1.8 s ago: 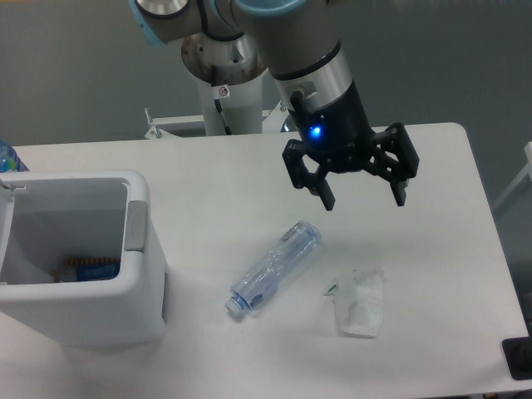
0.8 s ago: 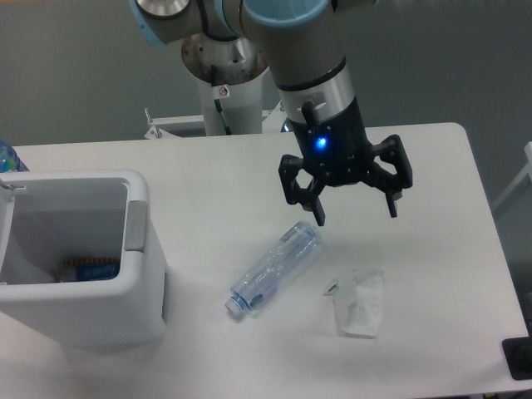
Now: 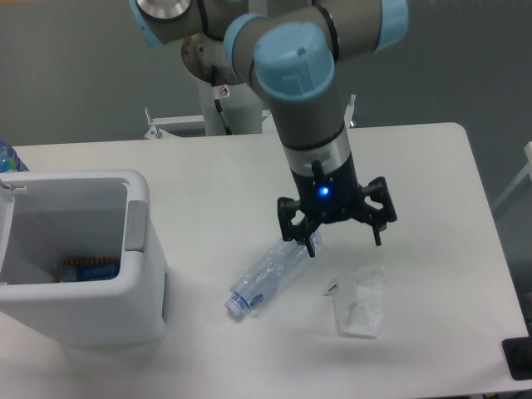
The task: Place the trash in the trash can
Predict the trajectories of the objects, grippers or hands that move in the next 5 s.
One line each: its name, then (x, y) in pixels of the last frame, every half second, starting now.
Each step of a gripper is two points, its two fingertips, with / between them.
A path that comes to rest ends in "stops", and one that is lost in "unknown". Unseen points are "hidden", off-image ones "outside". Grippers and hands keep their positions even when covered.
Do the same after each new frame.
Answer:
white plastic wrapper: (358, 303) (358, 303) (358, 303) (358, 303) (357, 307) (354, 316) (351, 324) (259, 292) (148, 257) (113, 252) (101, 257)
gripper: (374, 241)/(314, 252) (372, 276)/(319, 272) (377, 288)/(329, 274) (376, 302)/(333, 290) (354, 297)/(351, 296) (359, 305)/(359, 305) (339, 301)/(339, 301) (251, 259)/(251, 259) (133, 226)/(133, 226) (68, 191)/(68, 191) (82, 212)/(16, 186)

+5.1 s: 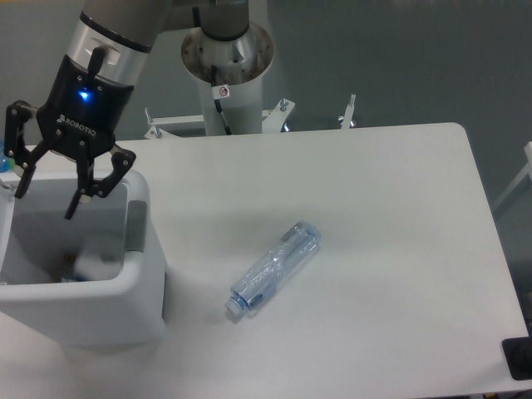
gripper: (86, 214)/(13, 183) (144, 226)/(70, 203) (271, 244)/(206, 233) (298, 289)/(250, 265) (291, 308)/(248, 282) (257, 320)/(218, 292) (256, 326)/(219, 299) (256, 323)/(220, 296) (255, 322)/(223, 298) (253, 321)/(227, 302) (249, 319)/(233, 307)

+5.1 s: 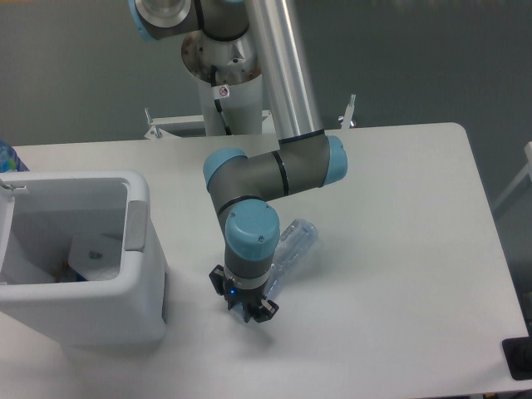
clear plastic bottle: (275, 268) (276, 269) (283, 274) (289, 276) (296, 279) (281, 270) (220, 222) (121, 188) (58, 187) (52, 213) (55, 235)
gripper: (249, 319)/(233, 307) (247, 317)/(235, 309) (254, 320)/(243, 313) (252, 319)/(247, 316) (270, 321)/(264, 319) (279, 310)/(271, 308) (214, 240)/(205, 238) (70, 195)/(60, 191) outside outside outside

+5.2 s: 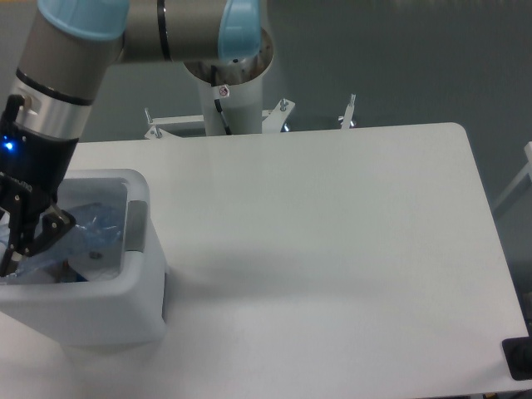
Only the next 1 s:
clear plastic bottle: (58, 242) (65, 249) (87, 258)
gripper: outside (25, 276)/(3, 263) (67, 281)/(7, 247)

